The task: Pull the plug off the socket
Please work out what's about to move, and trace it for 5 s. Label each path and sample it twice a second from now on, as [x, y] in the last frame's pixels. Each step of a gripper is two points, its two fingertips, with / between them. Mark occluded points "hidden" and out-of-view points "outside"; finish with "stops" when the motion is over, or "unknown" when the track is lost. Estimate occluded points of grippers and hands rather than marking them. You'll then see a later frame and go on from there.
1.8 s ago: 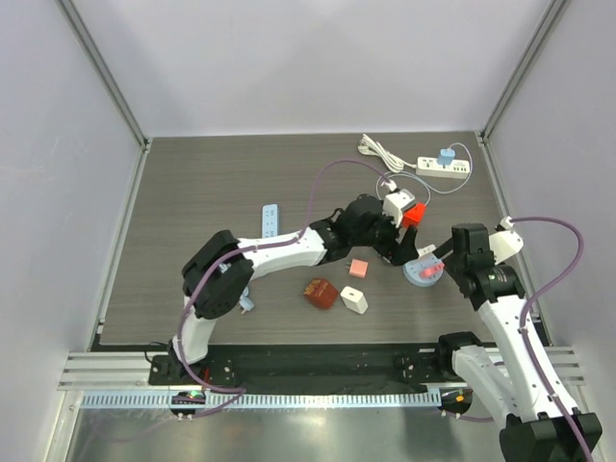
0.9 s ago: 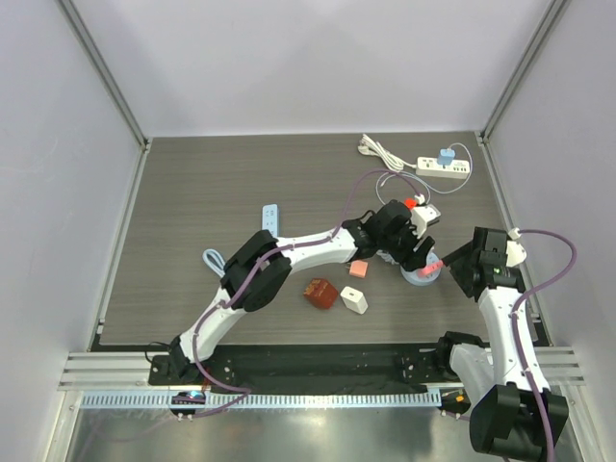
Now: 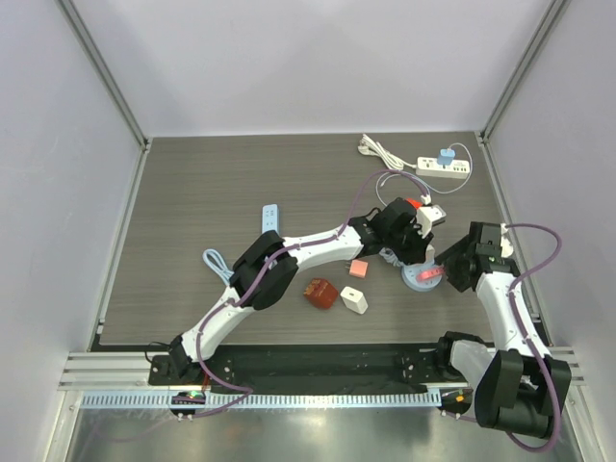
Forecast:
white flat plug adapter: [426, 254] [427, 256] [426, 254] [431, 252] [436, 249] [432, 246] [356, 243] [328, 253] hidden hidden hidden
robot's left gripper: [423, 258]/[425, 261] [424, 259]/[427, 263] [424, 259]/[427, 262] [429, 256]/[432, 259] [439, 255]/[442, 257] [427, 246]/[430, 249] [344, 229]/[348, 231] [325, 254]/[330, 256] [316, 245]/[340, 252] [355, 240]/[376, 255] [413, 261]/[428, 289]
robot's right gripper: [437, 263]/[449, 278] [431, 273]/[441, 287] [436, 271]/[443, 284] [440, 266]/[446, 277] [440, 266]/[447, 278] [439, 265]/[447, 277] [431, 264]/[444, 280] [427, 260]/[442, 276] [426, 258]/[441, 274] [442, 245]/[458, 263] [454, 247]/[468, 268]

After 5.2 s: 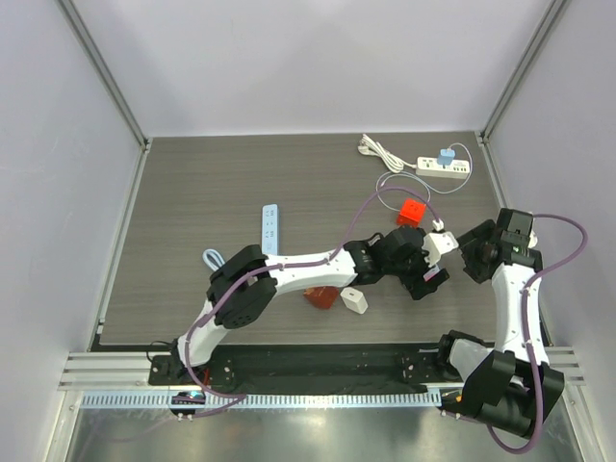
pink flat plug adapter: [431, 275] [431, 275] [430, 274] [426, 270] [422, 266] [421, 263] [420, 260] [418, 253] [411, 222] [399, 189] [375, 200]
round light blue socket: [420, 274] [420, 275] [420, 276] [415, 275] [411, 275] [410, 274] [410, 271] [412, 266] [407, 267] [402, 270] [409, 265]
robot's left gripper: [422, 262]/[437, 291] [428, 271]/[437, 289] [429, 276]/[431, 279] [418, 272]/[419, 276] [419, 267]/[421, 271] [421, 268]/[422, 272] [423, 261]/[425, 265] [420, 249]/[423, 252] [417, 240]/[419, 241] [410, 185]/[411, 188] [372, 197]/[374, 199]
robot's right gripper: [452, 247]/[465, 268] [451, 245]/[465, 265] [444, 246]/[457, 267] [430, 251]/[443, 272] [420, 253]/[430, 272] [419, 256]/[426, 272] [420, 258]/[423, 267] [424, 251]/[428, 259] [423, 245]/[427, 252] [415, 262]/[419, 269] [427, 245]/[431, 251]

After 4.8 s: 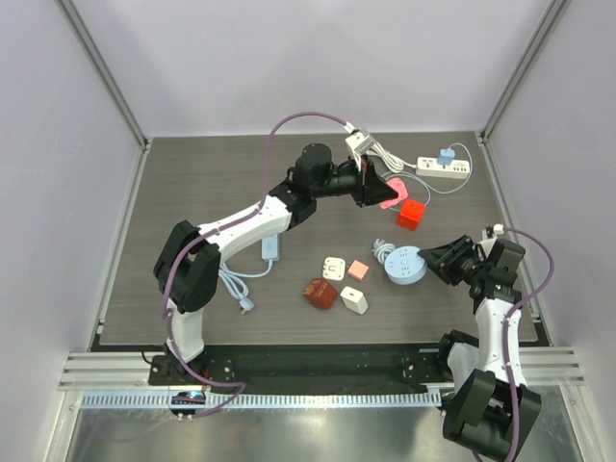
pink flat plug adapter: [393, 193] [349, 211] [328, 229] [328, 241] stops
round light blue socket: [405, 265] [416, 266] [428, 268] [442, 271] [453, 276] [452, 284] [451, 293] stops
robot's left gripper: [394, 190]/[396, 193] [333, 199]/[335, 199] [332, 230]/[335, 229] [324, 237]/[334, 233] [314, 233]/[332, 229] [309, 240]/[326, 239] [298, 255]/[313, 257] [317, 243]/[330, 243] [327, 183]/[340, 183] [347, 173]/[356, 173] [354, 187]/[364, 189]
robot's right gripper: [421, 253]/[424, 259] [434, 251]/[439, 258] [442, 257]/[447, 265] [461, 262]/[466, 271] [480, 269]/[485, 278] [472, 256]/[485, 275] [427, 230]/[444, 245] [435, 164]/[457, 182] [433, 149]/[454, 167] [435, 144]/[457, 155] [432, 153]/[452, 159]

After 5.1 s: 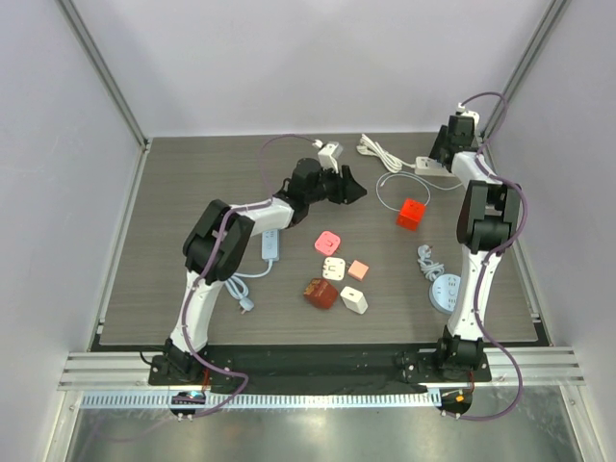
white power strip: [441, 167] [423, 169] [388, 178] [388, 177] [388, 177] [386, 178] [385, 178] [383, 178] [383, 179] stops
robot's left gripper: [356, 188]/[365, 190] [375, 162]/[383, 163] [375, 175]/[378, 175] [364, 178]/[365, 178] [373, 170]/[373, 170] [373, 173]/[373, 173] [372, 173]/[373, 173] [371, 173]/[371, 173] [371, 173]/[371, 173] [357, 178]/[365, 177] [319, 155]/[332, 153]
robot's right gripper: [436, 154]/[449, 158] [416, 157]/[430, 160] [384, 165]/[397, 168] [383, 165]/[397, 168] [383, 165]/[396, 168] [381, 165]/[395, 168] [379, 164]/[393, 167] [376, 165]/[390, 166] [360, 150]/[375, 150] [365, 143]/[381, 143] [351, 148]/[366, 149]

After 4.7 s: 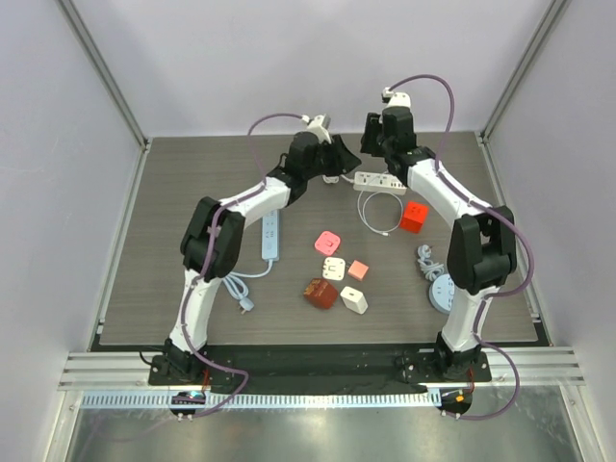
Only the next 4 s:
blue charger with white cable: hidden hidden [360, 230] [363, 250] [358, 246] stops
robot's left gripper: [350, 161]/[359, 160] [298, 148]/[312, 145] [293, 140]/[308, 140] [292, 142]/[307, 143] [294, 147]/[309, 147] [297, 166]/[314, 164] [278, 246]/[293, 242] [265, 272]/[263, 276] [270, 282]/[268, 283]
robot's right gripper: [363, 141]/[378, 141] [343, 173]/[358, 173] [356, 233]/[372, 232] [355, 252]/[370, 247] [347, 247]/[374, 237] [348, 238]/[380, 232] [363, 248]/[392, 254] [375, 275]/[394, 289] [376, 265]/[388, 279]

